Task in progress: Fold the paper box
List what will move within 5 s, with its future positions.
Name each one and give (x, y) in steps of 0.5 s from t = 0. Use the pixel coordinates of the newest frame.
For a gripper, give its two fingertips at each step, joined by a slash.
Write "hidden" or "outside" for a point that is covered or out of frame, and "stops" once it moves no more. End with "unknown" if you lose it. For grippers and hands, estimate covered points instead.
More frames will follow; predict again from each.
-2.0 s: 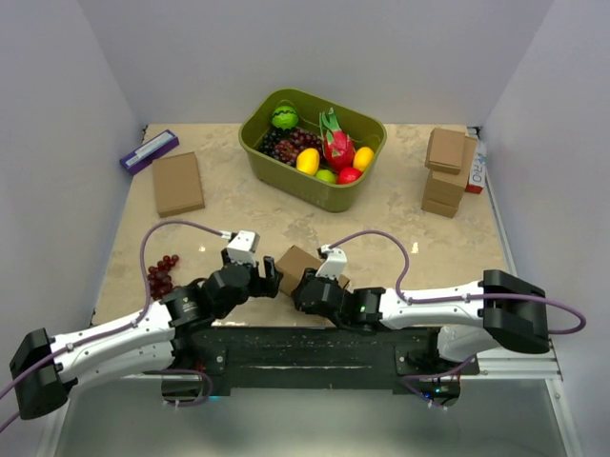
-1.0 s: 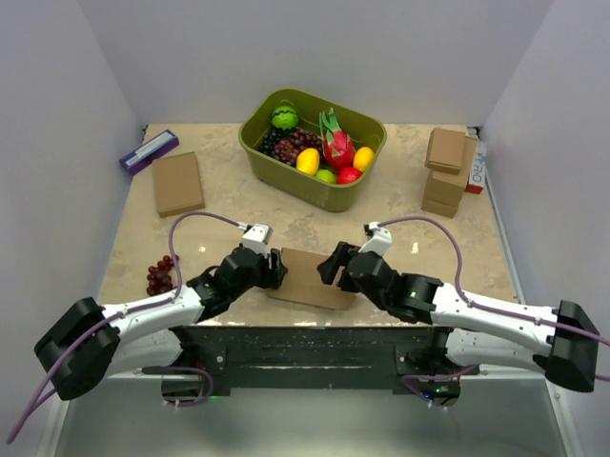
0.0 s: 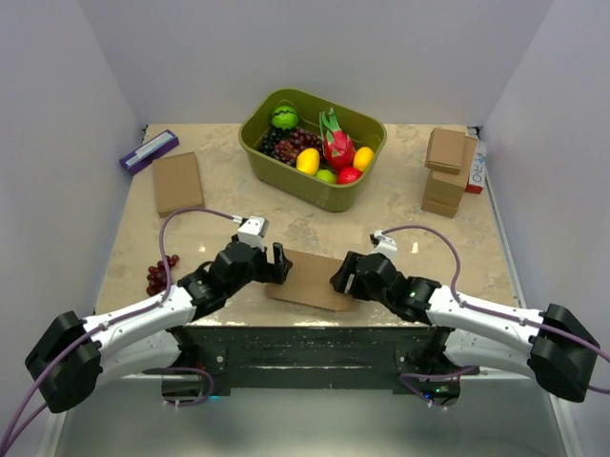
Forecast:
bunch of dark red grapes: (162, 276) (162, 276) (162, 276) (162, 276) (162, 276) (162, 276) (162, 276) (166, 285) (168, 289) (170, 294) (169, 289)
robot's left gripper: (264, 256)/(290, 262) (265, 255)/(289, 261) (259, 251)/(285, 256) (257, 269)/(282, 270) (272, 271)/(291, 272) (280, 273)/(292, 272) (281, 274)/(292, 271) (274, 279)/(285, 275) (272, 282)/(278, 280) (260, 274)/(277, 270) (246, 265)/(267, 262)
robot's right gripper: (332, 280)/(353, 284) (334, 282)/(348, 286) (339, 278)/(340, 278) (342, 278)/(343, 278) (343, 277)/(343, 277) (340, 268)/(353, 270) (291, 285)/(314, 265) (286, 319)/(305, 293) (298, 306)/(317, 287) (301, 304)/(322, 284) (293, 314)/(319, 285)

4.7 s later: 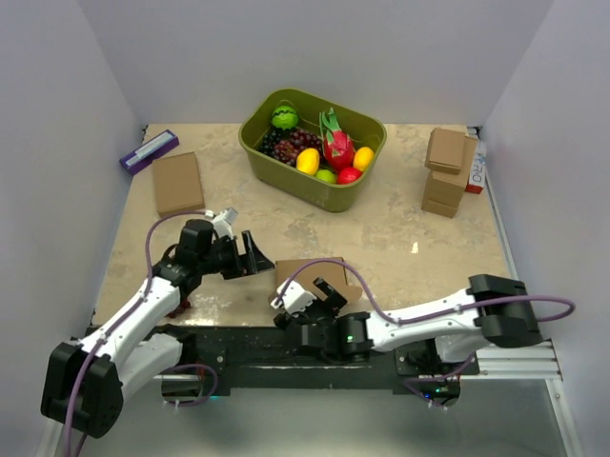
bunch of dark red grapes: (172, 298) (166, 280) (162, 276) stops
robot's left gripper: (253, 269)/(273, 265) (245, 265)/(265, 262) (248, 273)/(267, 272) (255, 275)/(272, 275) (256, 278)/(273, 277) (267, 284)/(282, 281) (267, 284)/(283, 280) (265, 281)/(281, 276) (273, 283)/(288, 278) (282, 284)/(291, 280) (281, 281)/(289, 276)
robot's right gripper: (297, 309)/(322, 285) (309, 266)/(339, 252) (333, 279)/(358, 278) (332, 282)/(341, 283) (337, 279)/(340, 280) (335, 278)/(338, 278) (338, 276)/(341, 277) (342, 275)/(343, 276) (346, 273)/(348, 274) (349, 270)/(355, 271) (307, 285)/(333, 265)

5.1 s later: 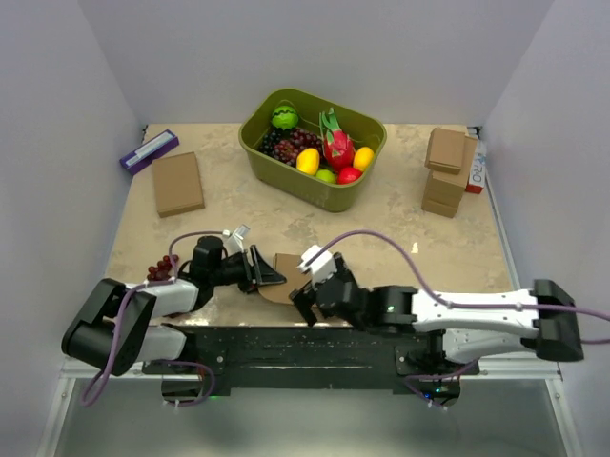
brown paper box: (305, 280) (302, 285) (301, 287) (304, 288) hidden (309, 267) (308, 266) (306, 265) (304, 264) (305, 257) (306, 250)
bunch of dark red grapes: (162, 276) (167, 286) (167, 287) (166, 284) (170, 294) (173, 302) stops
robot's left gripper: (277, 284)/(285, 279) (269, 288)/(277, 281) (270, 292)/(276, 284) (270, 291)/(277, 282) (254, 242)/(267, 236) (241, 219)/(259, 227) (261, 217)/(278, 236) (268, 229)/(276, 238) (277, 236)/(277, 237) (273, 237)/(274, 237) (271, 237)/(272, 237)
robot's right gripper: (299, 301)/(325, 276) (293, 311)/(315, 285) (296, 309)/(315, 285) (303, 302)/(316, 284) (308, 295)/(321, 279) (312, 274)/(324, 259) (305, 275)/(314, 258) (301, 275)/(309, 258) (303, 271)/(312, 255) (302, 270)/(318, 245) (312, 250)/(341, 233)

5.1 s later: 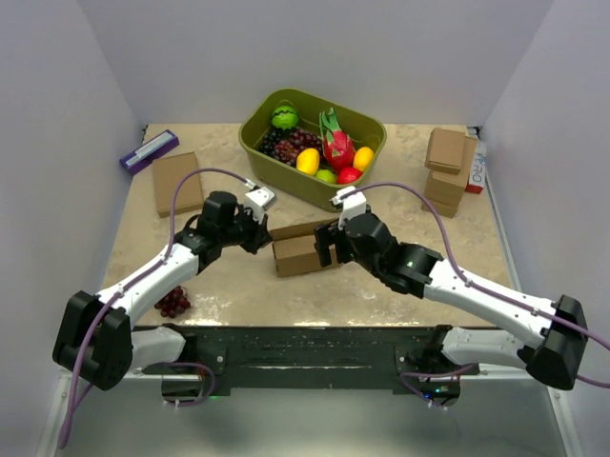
brown paper box: (306, 248) (309, 250) (311, 251) (314, 250) stops
robot's left gripper: (271, 237)/(271, 237) (271, 239)/(271, 239) (273, 240)/(273, 240) (278, 246)/(278, 246) (280, 251)/(280, 251) (280, 252)/(280, 252) (283, 254)/(284, 254) (288, 259)/(288, 260) (282, 255)/(282, 255) stops
robot's right gripper: (316, 244)/(344, 231) (297, 260)/(311, 253) (289, 260)/(302, 254) (290, 255)/(303, 251) (288, 253)/(312, 248) (307, 258)/(339, 252) (308, 267)/(334, 264) (307, 259)/(329, 259) (326, 236)/(358, 234) (341, 218)/(370, 208) (336, 225)/(354, 209)

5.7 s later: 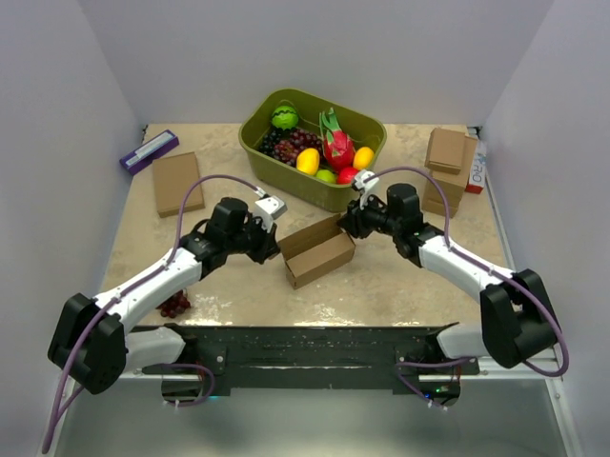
brown paper box: (316, 251) (314, 255) (310, 260) (310, 260) (314, 260) (321, 262) (326, 260) (334, 246) stops
robot's left gripper: (279, 249)/(279, 249) (278, 242)/(278, 242) (274, 229)/(290, 241) (263, 239)/(279, 247) (273, 249)/(273, 249) (282, 244)/(282, 244) (288, 239)/(288, 239) (294, 244)/(294, 244) (298, 249)/(298, 249) (294, 244)/(294, 244) (294, 244)/(294, 244)
robot's right gripper: (337, 222)/(341, 218) (340, 225)/(342, 224) (342, 235)/(344, 234) (343, 235)/(345, 234) (335, 242)/(354, 232) (322, 249)/(343, 231) (301, 312)/(314, 294) (300, 291)/(317, 276) (296, 286)/(316, 270) (299, 273)/(324, 251) (346, 232)/(377, 226)

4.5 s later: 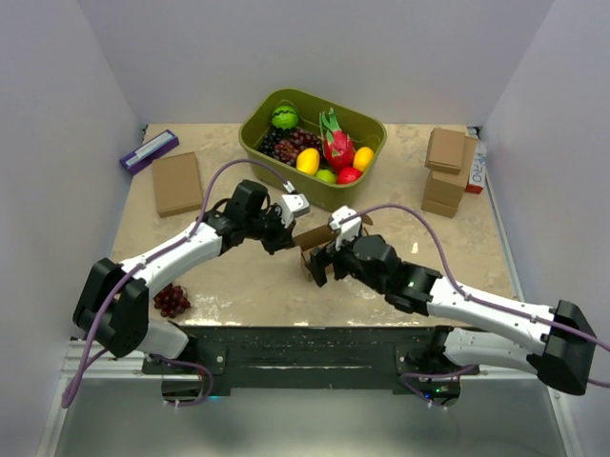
brown paper box: (331, 247) (331, 247) (331, 247) (330, 245) (329, 246) (331, 248) (330, 258) (325, 271) (318, 279) stops
robot's left gripper: (294, 244)/(294, 244) (294, 244)/(295, 244) (291, 232)/(302, 252) (311, 230)/(320, 251) (314, 242)/(324, 265) (311, 244)/(323, 267) (311, 252)/(318, 271) (301, 264)/(305, 284) (294, 272)/(298, 288) (292, 270)/(296, 285) (291, 270)/(294, 285)
robot's right gripper: (306, 262)/(333, 242) (344, 237)/(375, 232) (340, 250)/(366, 255) (335, 246)/(355, 253) (331, 249)/(348, 255) (331, 247)/(347, 254) (347, 239)/(369, 247) (341, 237)/(371, 223) (325, 273)/(345, 246) (313, 272)/(324, 238) (315, 282)/(315, 248)

